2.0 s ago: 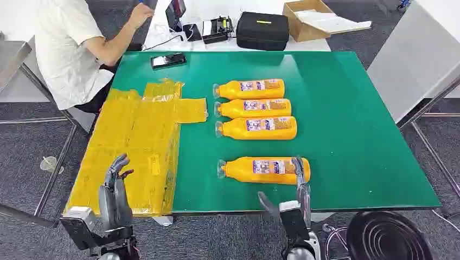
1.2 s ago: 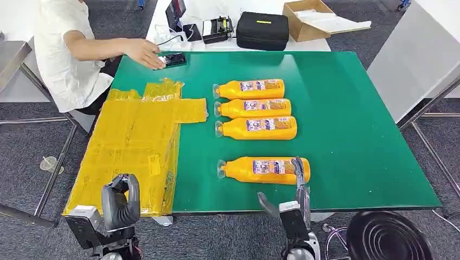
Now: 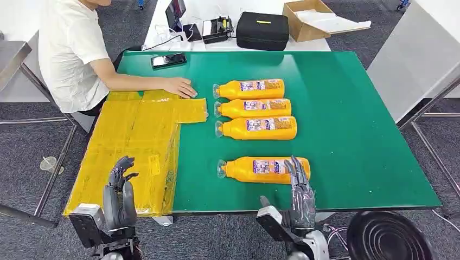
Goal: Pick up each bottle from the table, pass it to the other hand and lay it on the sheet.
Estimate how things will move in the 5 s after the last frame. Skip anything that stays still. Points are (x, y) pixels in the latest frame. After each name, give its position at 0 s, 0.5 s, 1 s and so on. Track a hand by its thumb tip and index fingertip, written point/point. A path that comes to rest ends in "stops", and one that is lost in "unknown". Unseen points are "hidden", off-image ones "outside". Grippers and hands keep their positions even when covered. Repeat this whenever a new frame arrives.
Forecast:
orange detergent bottle: (266, 170) (266, 170) (266, 170) (266, 169) (263, 165) (261, 159) (261, 157) (244, 158) (224, 147) (185, 157) (183, 163)
left robot hand: (138, 174)/(133, 158) (132, 162)/(125, 147) (133, 161)/(127, 146) (139, 160)/(132, 145) (142, 158)/(136, 143) (143, 158)/(138, 142) (144, 157)/(139, 142) (176, 171)/(172, 155) (193, 190)/(178, 162) (202, 183)/(180, 156) (194, 179)/(175, 153)
right robot hand: (262, 196)/(285, 161) (288, 197)/(293, 160) (291, 194)/(294, 157) (284, 188)/(289, 150) (277, 181)/(282, 143) (275, 174)/(277, 143) (277, 172)/(278, 145) (264, 180)/(265, 152) (237, 177)/(246, 145) (207, 187)/(213, 150) (201, 192)/(208, 158)

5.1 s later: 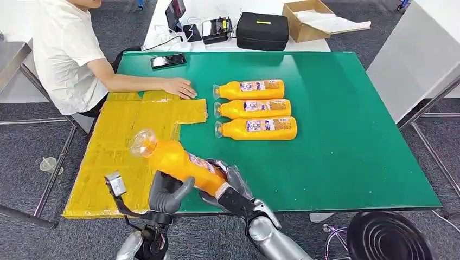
orange detergent bottle: (183, 164) (182, 164) (183, 160) (180, 157) (170, 153) (152, 151) (155, 159) (158, 158) (161, 156) (163, 157) (165, 160)
left robot hand: (192, 178)/(175, 153) (187, 172)/(170, 152) (191, 172)/(171, 149) (188, 166)/(169, 144) (178, 163)/(157, 140) (166, 167)/(142, 135) (171, 175)/(165, 141) (173, 173)/(169, 142) (174, 172)/(174, 143) (185, 181)/(184, 147) (202, 196)/(197, 152)
right robot hand: (200, 193)/(207, 159) (198, 193)/(206, 159) (195, 190)/(205, 157) (193, 195)/(204, 150) (210, 193)/(225, 150) (242, 185)/(267, 149) (239, 181)/(265, 146) (237, 180)/(263, 146) (235, 180)/(262, 145) (238, 183)/(259, 147) (245, 188)/(257, 150)

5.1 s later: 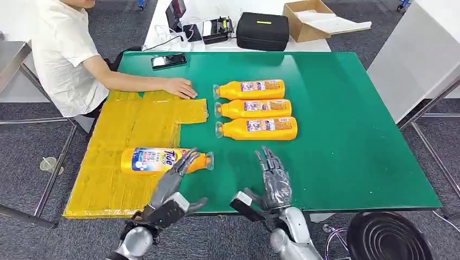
orange detergent bottle: (165, 160) (165, 160) (165, 160) (165, 160) (163, 154) (152, 122) (147, 88) stops
orange detergent bottle: (258, 129) (258, 129) (273, 145) (279, 146) (281, 142) (276, 140) (262, 141) (225, 146) (201, 156) (196, 160) (196, 158)
left robot hand: (206, 200)/(199, 153) (208, 207)/(195, 156) (211, 204)/(197, 153) (213, 202)/(200, 151) (214, 201)/(202, 150) (215, 201)/(200, 149) (215, 193)/(194, 146) (214, 181)/(193, 147) (211, 171)/(188, 138) (209, 163)/(185, 133) (208, 158)/(188, 134)
right robot hand: (246, 190)/(257, 151) (285, 182)/(293, 145) (289, 167)/(297, 130) (287, 161)/(295, 129) (286, 157)/(292, 131) (285, 156)/(287, 131) (269, 163)/(274, 135) (233, 170)/(237, 139) (211, 181)/(216, 149) (207, 185)/(213, 150) (208, 185)/(216, 144)
human hand: (190, 83)/(197, 94) (215, 115)/(214, 131) (237, 138)/(236, 152) (218, 132)/(220, 144) (188, 122)/(192, 132) (159, 112)/(156, 128) (161, 75)/(158, 84) (187, 68)/(191, 72) (197, 71)/(201, 75) stops

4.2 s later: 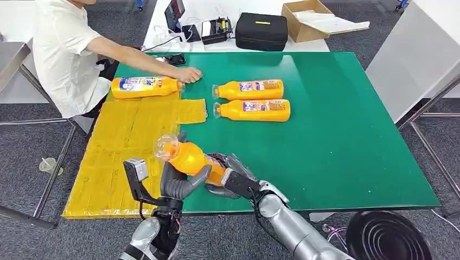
orange detergent bottle: (195, 162) (196, 159) (197, 157) (183, 153) (159, 157) (152, 153) (155, 146) (159, 138) stops
left robot hand: (209, 167)/(183, 133) (209, 161)/(186, 133) (208, 156)/(189, 134) (196, 154)/(178, 131) (172, 171)/(162, 135) (166, 172)/(161, 134) (171, 163)/(170, 131) (176, 155)/(179, 128) (186, 155)/(189, 127) (195, 166)/(204, 130) (202, 177)/(212, 134)
right robot hand: (206, 186)/(211, 154) (207, 185)/(214, 148) (209, 184)/(217, 141) (229, 163)/(253, 126) (260, 161)/(288, 128) (268, 160)/(297, 129) (261, 161)/(289, 128) (255, 161)/(280, 127) (252, 162)/(276, 128) (254, 165)/(276, 129) (264, 161)/(280, 125)
human hand: (197, 71)/(201, 75) (197, 71)/(201, 74) (197, 71)/(201, 74) (197, 70)/(202, 74) (197, 70)/(201, 74) (197, 70)/(201, 74) (197, 70)/(201, 74) (197, 70)/(201, 74) (197, 70)/(201, 74) (201, 59)/(204, 64) (220, 96)/(222, 106)

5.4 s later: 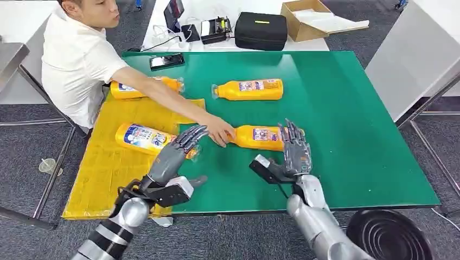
orange detergent bottle: (157, 141) (157, 141) (157, 141) (152, 126) (146, 108) stops
orange detergent bottle: (264, 138) (272, 138) (270, 137) (264, 137) (262, 138) (259, 134) (257, 129) (214, 143) (206, 145) (197, 147) (188, 149)
left robot hand: (206, 177)/(208, 131) (218, 187)/(212, 136) (219, 187)/(212, 136) (221, 187)/(213, 136) (221, 187)/(212, 136) (214, 181)/(199, 137) (206, 174)/(185, 139) (214, 175)/(195, 141) (212, 169)/(193, 139) (210, 164)/(190, 137) (208, 159)/(187, 135)
right robot hand: (270, 159)/(280, 126) (287, 153)/(299, 121) (287, 150)/(294, 124) (285, 151)/(289, 126) (284, 152)/(285, 128) (273, 157)/(281, 133) (262, 162)/(277, 138) (229, 177)/(236, 146) (220, 182)/(227, 146) (211, 187)/(218, 146) (202, 192)/(209, 147)
human hand: (233, 129)/(234, 138) (240, 130)/(238, 141) (204, 131)/(198, 144) (180, 116)/(175, 134) (173, 97)/(174, 108) (185, 82)/(188, 89) (198, 67)/(202, 70) stops

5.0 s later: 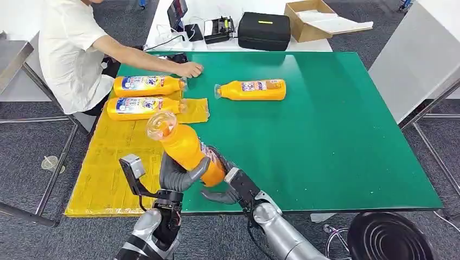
orange detergent bottle: (188, 149) (177, 155) (166, 161) (161, 164) (165, 162) (165, 162) (165, 162) (165, 162) (159, 160) (147, 145) (142, 127)
orange detergent bottle: (250, 90) (250, 90) (250, 90) (250, 90) (250, 90) (252, 90) (260, 112) (270, 135) (276, 142) (280, 137) (266, 133)
left robot hand: (208, 159)/(187, 135) (193, 166)/(181, 141) (179, 173)/(175, 146) (174, 175)/(175, 147) (183, 172)/(185, 144) (191, 176)/(189, 138) (200, 187)/(191, 138) (205, 192)/(192, 141) (207, 192)/(192, 140) (208, 192)/(193, 139) (209, 188)/(190, 139)
right robot hand: (202, 192)/(209, 147) (228, 176)/(245, 136) (254, 159)/(281, 125) (265, 151)/(296, 119) (256, 154)/(281, 120) (276, 147)/(296, 114) (294, 147)/(313, 118) (295, 153)/(309, 123) (288, 155)/(295, 124) (285, 149)/(290, 126) (272, 152)/(278, 127)
human hand: (198, 67)/(203, 70) (198, 67)/(203, 70) (198, 67)/(203, 70) (198, 67)/(203, 70) (200, 65)/(203, 68) (215, 76)/(215, 84) (228, 106)/(226, 116) (235, 122)/(235, 135) (212, 134)/(210, 148) (168, 134)/(165, 148) (162, 114)/(161, 128)

